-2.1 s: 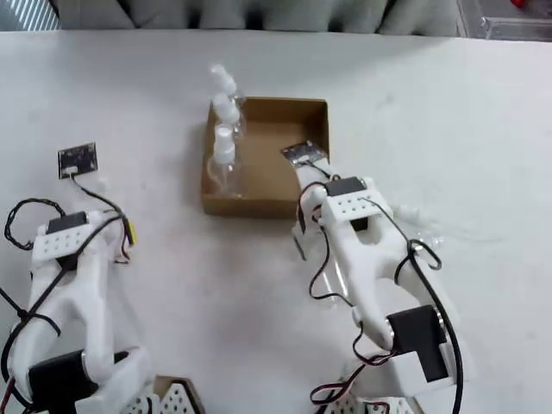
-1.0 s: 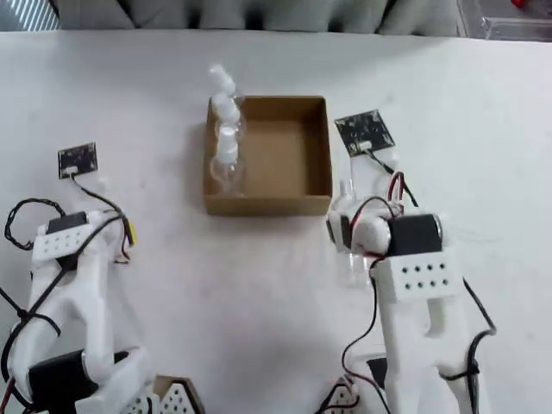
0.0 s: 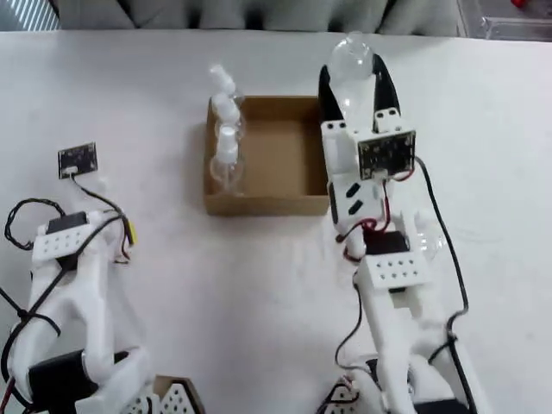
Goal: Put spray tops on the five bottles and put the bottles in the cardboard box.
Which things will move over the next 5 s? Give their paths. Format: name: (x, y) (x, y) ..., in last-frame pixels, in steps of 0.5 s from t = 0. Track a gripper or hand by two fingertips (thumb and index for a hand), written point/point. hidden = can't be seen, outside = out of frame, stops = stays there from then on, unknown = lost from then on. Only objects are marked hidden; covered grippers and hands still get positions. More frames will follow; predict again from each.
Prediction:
clear plastic bottle: (352, 76) (339, 123) (259, 188) (222, 228) (220, 234) (220, 236) (220, 237) (215, 244) (207, 255) (202, 264) (202, 264)
white spray top: (97, 186) (97, 186) (98, 187) (98, 188) (77, 183) (53, 152) (65, 127) (105, 125) (131, 130) (142, 134) (152, 137)
left gripper: (91, 197)/(109, 193) (91, 197)/(109, 193) (92, 197)/(109, 194) (92, 198)/(110, 195) (70, 193)/(92, 189) (41, 152)/(72, 146) (48, 125)/(86, 117) (88, 122)/(128, 121) (115, 125)/(153, 128) (126, 129)/(163, 132) (137, 133)/(172, 137)
right gripper: (325, 65)/(376, 53) (317, 117)/(367, 106) (236, 188)/(282, 165) (195, 235)/(234, 200) (195, 243)/(232, 211) (195, 246)/(232, 214) (195, 248)/(232, 215) (191, 257)/(226, 223) (184, 270)/(216, 235) (179, 280)/(209, 244) (179, 281)/(209, 244)

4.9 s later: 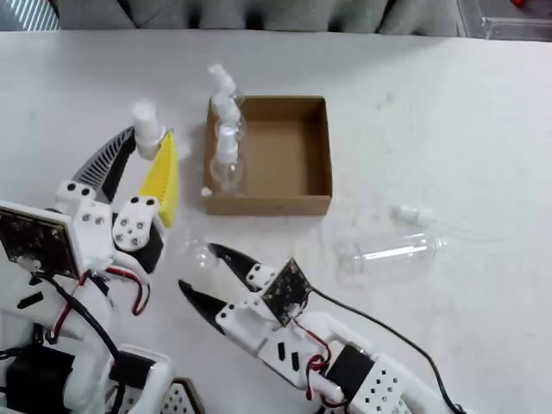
clear plastic bottle: (202, 264) (202, 264) (202, 265) (203, 265) (207, 265) (209, 264) (213, 260) (215, 257) (217, 252) (221, 245) (229, 233)
white spray top: (149, 131) (163, 159) (176, 187) (187, 211) (188, 222) (191, 223) (195, 220) (196, 220) (202, 214) (211, 204) (225, 190)
left gripper: (135, 127)/(170, 131) (149, 156)/(182, 160) (164, 185)/(194, 189) (175, 209)/(204, 214) (176, 221)/(205, 225) (180, 222)/(208, 226) (184, 219)/(211, 224) (185, 218)/(212, 223) (182, 217)/(225, 227) (178, 216)/(247, 233) (154, 221)/(227, 241)
right gripper: (179, 280)/(209, 244) (179, 281)/(208, 245) (179, 282)/(207, 245) (180, 284)/(209, 246) (187, 289)/(216, 245) (190, 289)/(219, 244) (194, 286)/(222, 239) (196, 283)/(223, 235) (197, 276)/(225, 230) (198, 264)/(227, 223) (203, 238)/(241, 208)

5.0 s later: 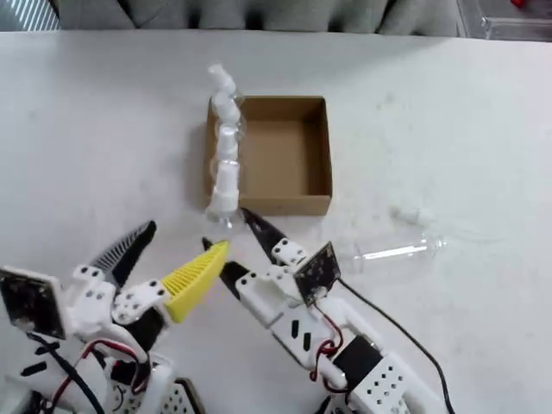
clear plastic bottle: (229, 233) (227, 229) (234, 228) (249, 220) (284, 190) (290, 184) (286, 188) (283, 192) (284, 191) (293, 184) (300, 174)
white spray top: (225, 190) (221, 190) (227, 189) (245, 181) (303, 149) (316, 146) (313, 148) (310, 150) (312, 150) (321, 148) (330, 141)
left gripper: (154, 221)/(227, 241) (110, 216)/(189, 216) (119, 219)/(171, 217) (138, 223)/(163, 221) (203, 239)/(209, 243) (270, 273)/(273, 277) (259, 249)/(263, 253) (249, 226)/(253, 229) (218, 205)/(223, 207) (154, 203)/(160, 202) (118, 220)/(125, 220)
right gripper: (203, 238)/(241, 208) (204, 234)/(239, 200) (211, 232)/(247, 197) (225, 222)/(264, 189) (264, 186)/(310, 166) (273, 180)/(322, 164) (269, 183)/(318, 166) (266, 186)/(313, 169) (267, 185)/(315, 170) (276, 179)/(326, 166) (285, 168)/(337, 156)

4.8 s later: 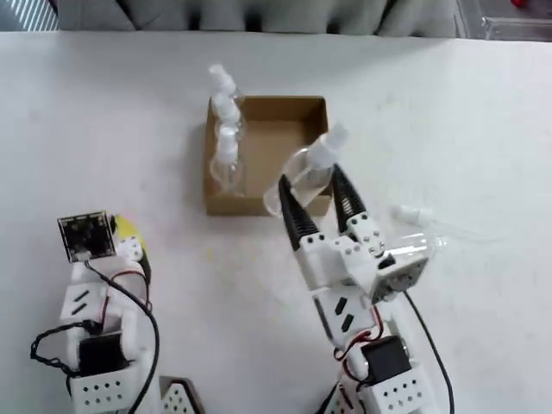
clear plastic bottle: (298, 179) (303, 165) (308, 151) (302, 132) (290, 108) (290, 109) (295, 108) stops
white spray top: (327, 148) (334, 132) (341, 116) (329, 93) (307, 65) (302, 68) (304, 66) (310, 67) (310, 68) (310, 68) (305, 70)
left gripper: (112, 216)/(119, 215) (127, 227)/(134, 227) (142, 239)/(149, 240) (148, 243)/(155, 245) stops
right gripper: (283, 174)/(335, 162) (288, 159)/(340, 147) (292, 145)/(345, 132) (284, 125)/(334, 113) (268, 102)/(312, 91) (270, 99)/(310, 90) (277, 98)/(314, 89) (283, 97)/(318, 88) stops
human hand: outside outside outside outside outside outside (340, 412)/(341, 392) (339, 400)/(347, 378) (338, 399)/(346, 378) (337, 395)/(345, 375) (335, 399)/(341, 378)

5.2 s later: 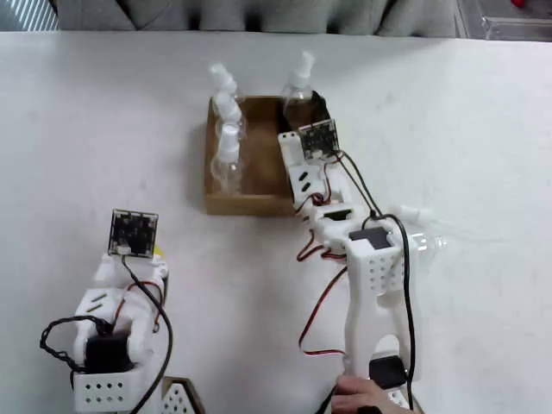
clear plastic bottle: (297, 109) (301, 111) (305, 114) stops
white spray top: (303, 71) (307, 74) (312, 76) stops
right gripper: (280, 101)/(314, 91) (283, 103)/(320, 93) (285, 104)/(327, 95) (287, 107)/(339, 97) (288, 106)/(340, 97) (291, 106)/(344, 98) (299, 118)/(355, 109) (332, 141)/(381, 135) (386, 166)/(417, 168) (419, 201)/(437, 205) (441, 219)/(456, 223)
human hand: (334, 402)/(339, 380) (329, 407)/(334, 388) (323, 412)/(328, 395) (328, 412)/(330, 403) (328, 412)/(330, 404) outside outside outside outside outside outside

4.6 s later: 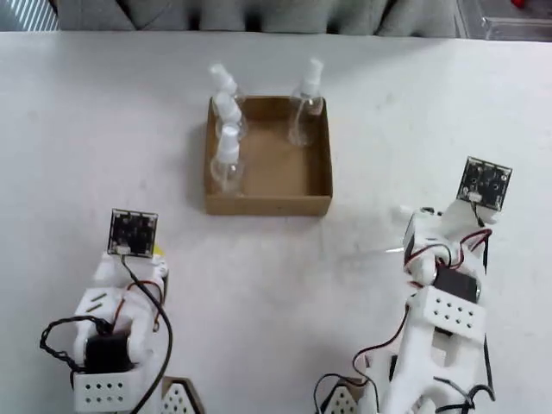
clear plastic bottle: (391, 254) (390, 255) (371, 256) (342, 257) (338, 257) (335, 257) (332, 258) (328, 258) (296, 263) (273, 263) (272, 262)
right gripper: (425, 208)/(441, 212) (445, 221)/(460, 226) (442, 232)/(456, 237) (405, 235)/(420, 239) (383, 233)/(398, 235) (378, 234)/(393, 237) (379, 239)/(393, 243) (379, 244)/(393, 249) (347, 249)/(360, 252) (350, 248)/(364, 250) (392, 242)/(408, 244)

